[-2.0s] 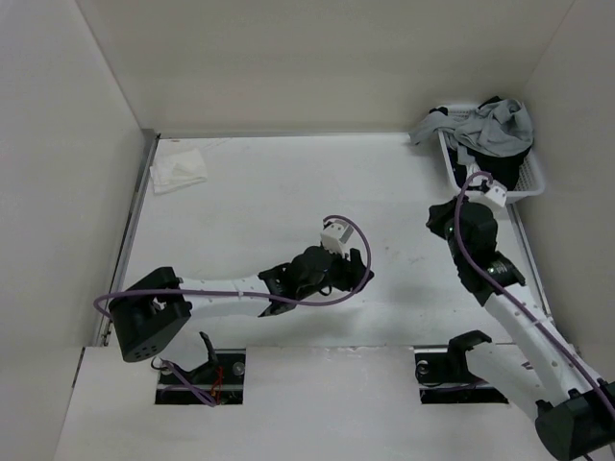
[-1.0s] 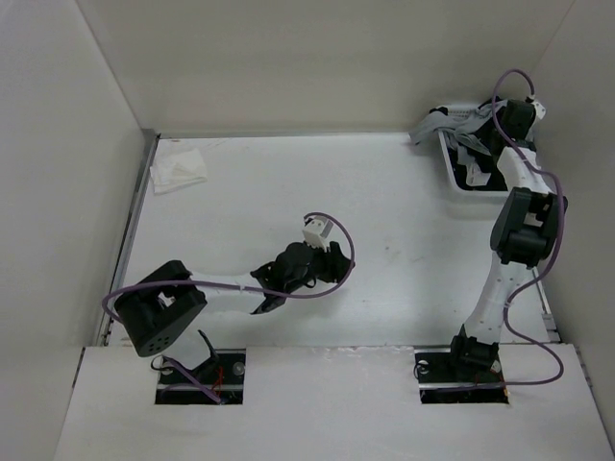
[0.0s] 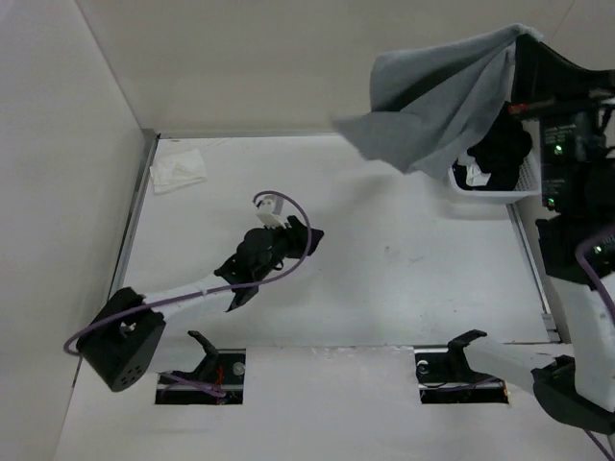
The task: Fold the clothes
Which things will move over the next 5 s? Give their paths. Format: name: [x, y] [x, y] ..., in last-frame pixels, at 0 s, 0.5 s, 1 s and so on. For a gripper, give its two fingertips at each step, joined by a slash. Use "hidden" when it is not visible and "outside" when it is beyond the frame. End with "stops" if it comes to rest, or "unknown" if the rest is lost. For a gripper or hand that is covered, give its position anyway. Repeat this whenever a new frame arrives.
grey tank top: [442, 104] [383, 242] [339, 158] [326, 165] [317, 222] [319, 242] [326, 246] [331, 250] [330, 247] [323, 228] [307, 248]
robot's left gripper: [308, 230]/[320, 230] [258, 232]/[269, 227] [266, 225]/[276, 220] [239, 233]/[248, 227] [248, 268]/[260, 263] [264, 265]/[278, 262] [273, 265]/[278, 264] [248, 263]/[258, 259] [278, 274]/[295, 272] [290, 250]/[293, 250] [230, 247]/[241, 241]
robot's right gripper: [527, 31]/[527, 31] [360, 108]/[360, 108] [357, 66]/[357, 66] [294, 276]/[300, 272] [349, 261]/[353, 261] [348, 277]/[358, 278] [356, 268]/[356, 268] [399, 290]/[399, 290] [389, 283]/[389, 283] [388, 266]/[388, 266] [381, 273]/[381, 273]

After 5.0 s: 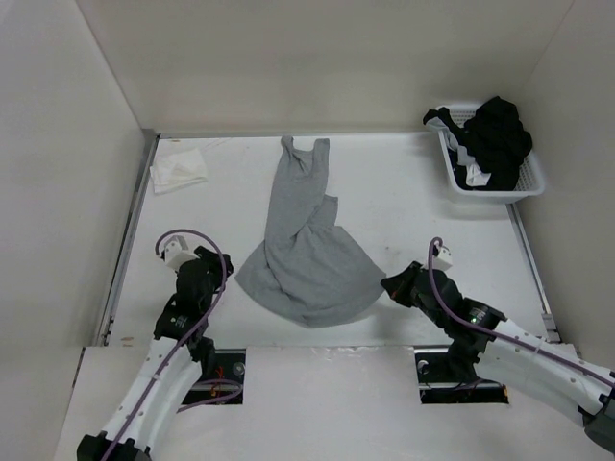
grey tank top: [307, 248] [307, 248] [305, 235] [295, 254] [297, 223] [319, 191] [306, 230] [295, 230] [297, 249] [305, 252] [307, 252]
robot's left gripper: [216, 263]/[226, 255] [250, 246]/[263, 241] [280, 222]/[283, 221] [242, 191]/[245, 190] [262, 182]/[265, 181] [240, 153]/[243, 152] [267, 175]/[270, 174] [231, 164]/[234, 163] [253, 188]/[256, 187] [262, 188]/[272, 185] [267, 270]/[271, 269]
robot's right gripper: [382, 281]/[382, 281] [381, 280]/[381, 280] [378, 274]/[378, 274] [387, 266]/[387, 266] [388, 260]/[388, 260] [397, 244]/[397, 244] [397, 253]/[397, 253] [398, 252]/[398, 252] [388, 253]/[388, 253] [396, 246]/[396, 246] [392, 252]/[392, 252]

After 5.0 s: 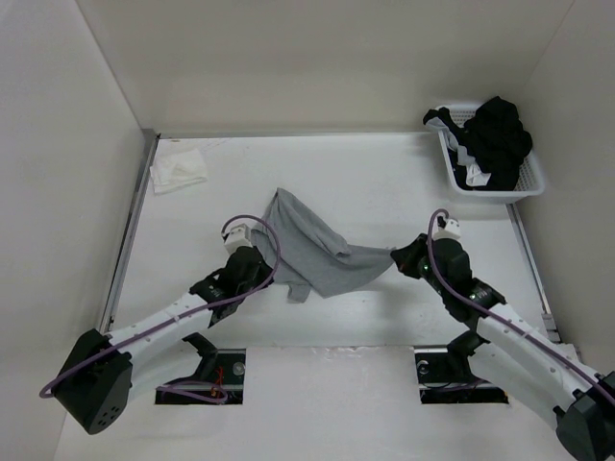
grey tank top: [307, 252] [307, 252] [307, 252] [309, 252] [312, 252] [340, 231] [325, 233] [306, 151] [318, 120] [315, 210] [303, 256]
robot's left gripper: [267, 270]/[271, 269] [261, 274]/[269, 271] [259, 276]/[267, 273] [263, 276]/[268, 274] [264, 252]/[267, 251] [184, 159]/[186, 157] [206, 105]/[209, 103] [201, 51]/[204, 49] [177, 59]/[179, 56] [197, 227]/[199, 225] [209, 253]/[211, 251]
robot's right gripper: [392, 252]/[392, 252] [391, 254]/[391, 254] [390, 255]/[390, 255] [390, 255]/[390, 255] [394, 250]/[394, 250] [500, 175]/[500, 175] [431, 105]/[431, 105] [402, 50]/[402, 50] [422, 86]/[422, 86] [379, 288]/[379, 288] [379, 323]/[379, 323]

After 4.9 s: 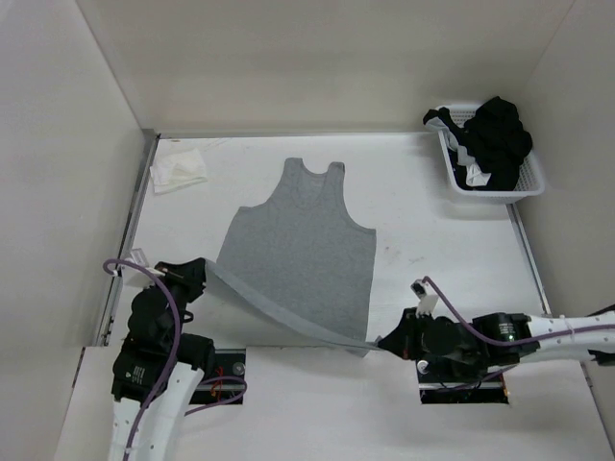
grey tank top: [303, 257] [306, 250] [306, 212] [309, 209] [309, 209] [309, 209] [309, 209] [309, 209] [306, 232] [302, 281] [306, 253]
robot's left gripper: [199, 260]/[201, 258] [220, 226]/[222, 224] [230, 146]/[233, 143] [231, 196]/[238, 189] [223, 255]/[230, 245] [226, 247]/[231, 240] [228, 245]/[230, 241] [228, 243]/[230, 241] [198, 206]/[200, 204] [202, 202]/[204, 200] [226, 192]/[228, 190]
robot's right gripper: [379, 342]/[379, 342] [390, 240]/[390, 240] [383, 156]/[383, 156] [385, 192]/[385, 192] [382, 252]/[387, 255] [377, 254]/[385, 260] [377, 257]/[381, 261] [377, 254]/[377, 254] [404, 228]/[404, 228] [405, 216]/[405, 216] [383, 187]/[383, 187]

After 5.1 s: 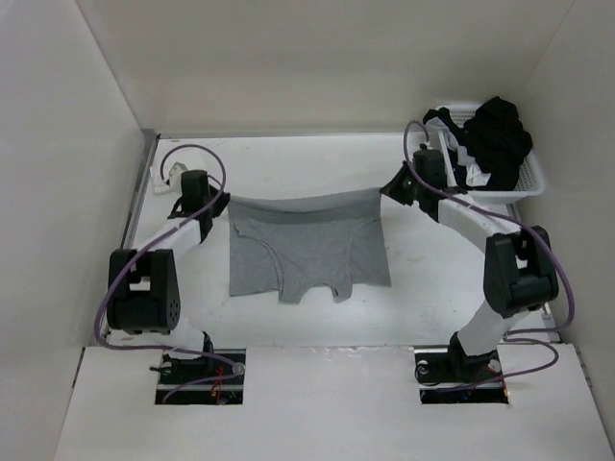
grey tank top: [307, 245] [309, 252] [309, 257] [313, 260] [323, 259] [333, 259] [327, 259] stops
robot's left gripper: [226, 196]/[227, 194] [229, 216]/[230, 214] [224, 249]/[226, 247] [218, 263]/[225, 253] [233, 252]/[240, 245] [282, 256]/[291, 252] [259, 238]/[266, 233] [258, 245]/[265, 239] [293, 263]/[300, 260] [290, 274]/[296, 270] [284, 268]/[291, 264]
robot's right gripper: [383, 190]/[383, 190] [391, 222]/[391, 222] [390, 273]/[390, 273] [389, 269]/[401, 278] [379, 264]/[379, 264] [408, 229]/[408, 229] [319, 238]/[319, 238] [312, 248]/[312, 248] [306, 242]/[306, 242] [296, 231]/[296, 231] [301, 215]/[301, 215]

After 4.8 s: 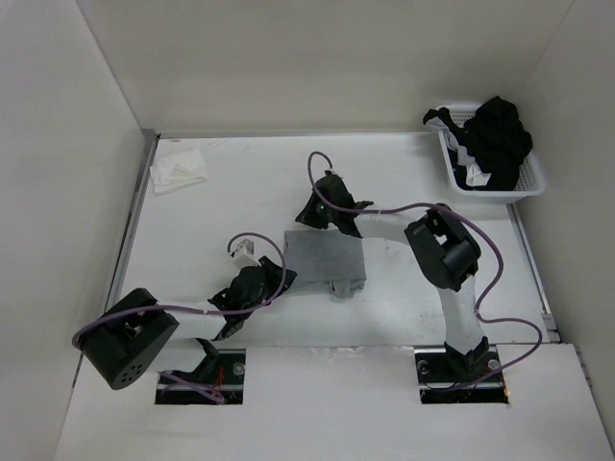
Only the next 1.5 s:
robot's left gripper: [288, 275]/[294, 271] [268, 255]/[277, 249] [226, 255]/[240, 246] [226, 258]/[240, 249]
robot's right gripper: [297, 219]/[297, 219] [321, 217]/[324, 218] [392, 224]/[406, 231] [398, 235]/[409, 242]

